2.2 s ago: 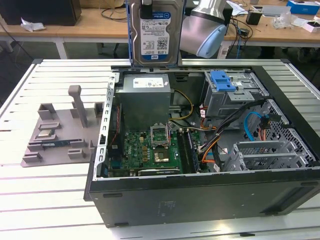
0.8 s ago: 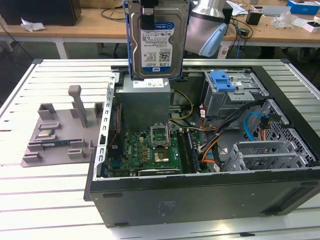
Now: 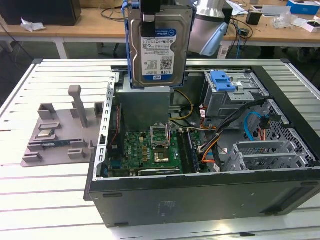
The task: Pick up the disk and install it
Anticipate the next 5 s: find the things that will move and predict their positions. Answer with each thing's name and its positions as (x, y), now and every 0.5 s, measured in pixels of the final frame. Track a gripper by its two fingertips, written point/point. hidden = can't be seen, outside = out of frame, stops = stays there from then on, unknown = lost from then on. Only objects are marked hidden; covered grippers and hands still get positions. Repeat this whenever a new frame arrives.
hard disk in blue caddy: (159, 47) (160, 52) (162, 57) (162, 64) (163, 68) (163, 70) (164, 75) (164, 81) (165, 87) (185, 94) (201, 97)
gripper: (151, 31)/(153, 38) (152, 37)/(154, 45) (153, 42)/(155, 50) (154, 50)/(156, 59) (154, 51)/(157, 62) (155, 54)/(157, 65) (156, 60)/(158, 72) (156, 64)/(158, 76) (157, 70)/(159, 83) (167, 83)/(170, 97) (193, 83)/(197, 96)

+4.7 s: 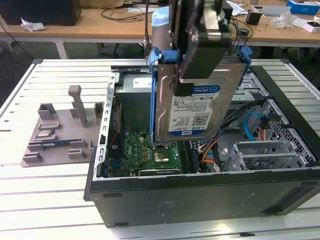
hard disk in blue caddy: (195, 97) (205, 97) (222, 97) (233, 97) (243, 97) (250, 97) (254, 97) (258, 97) (264, 97) (272, 97) (280, 97)
gripper: (185, 83)/(189, 97) (197, 83)/(202, 96) (210, 82)/(216, 96) (223, 82)/(230, 96) (233, 82)/(240, 96) (240, 82)/(248, 95) (243, 82)/(250, 95) (248, 82)/(256, 95) (253, 82)/(262, 95) (263, 82)/(272, 95) (269, 82)/(278, 95)

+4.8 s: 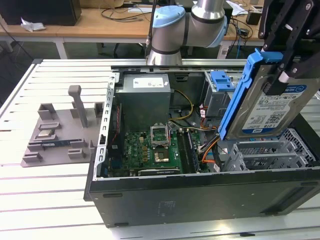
hard disk in blue caddy: (277, 97) (285, 97) (293, 97) (302, 97) (310, 97) (311, 99) (311, 102) (310, 104) (310, 104) (309, 105) (306, 107)
gripper: (267, 82)/(276, 95) (278, 81)/(288, 95) (287, 81)/(297, 94) (293, 81)/(303, 94) (299, 81)/(310, 94) (301, 84)/(312, 97) (300, 87)/(309, 100) (300, 89)/(309, 102) (300, 89)/(309, 102) (300, 89)/(309, 102) (297, 92)/(306, 105)

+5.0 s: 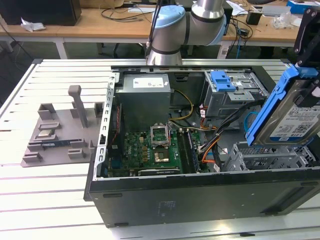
hard disk in blue caddy: (306, 107) (301, 110) (297, 112) (293, 115) (291, 117) (290, 119) (288, 122) (287, 124) (286, 125) (285, 127) (284, 128)
gripper: (297, 92)/(306, 105) (290, 95)/(299, 108) (283, 98)/(291, 110) (282, 101)/(290, 113) (281, 103)/(289, 116) (279, 106)/(287, 118) (277, 109)/(284, 121) (276, 111)/(283, 123) (275, 112)/(282, 124) (275, 113)/(281, 125) (273, 115)/(280, 127)

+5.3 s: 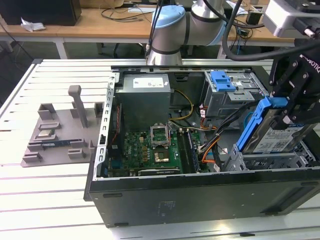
hard disk in blue caddy: (283, 129) (282, 131) (276, 138) (265, 150) (258, 157) stops
gripper: (273, 115)/(279, 128) (272, 117)/(279, 129) (272, 117)/(278, 129) (271, 115)/(280, 131) (273, 120)/(277, 126) (275, 123)/(275, 123) (275, 123)/(275, 123) (279, 118)/(279, 118) (282, 113)/(282, 113) stops

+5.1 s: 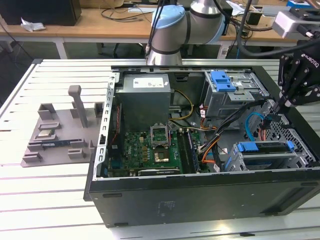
gripper: (281, 112)/(282, 112) (277, 111)/(278, 112) (277, 112)/(277, 112) (275, 109)/(279, 115) (276, 111)/(282, 120) (273, 109)/(280, 117) (275, 113)/(282, 120) (275, 116)/(282, 123) (275, 116)/(282, 123) (276, 118)/(280, 122) (277, 119)/(279, 121)

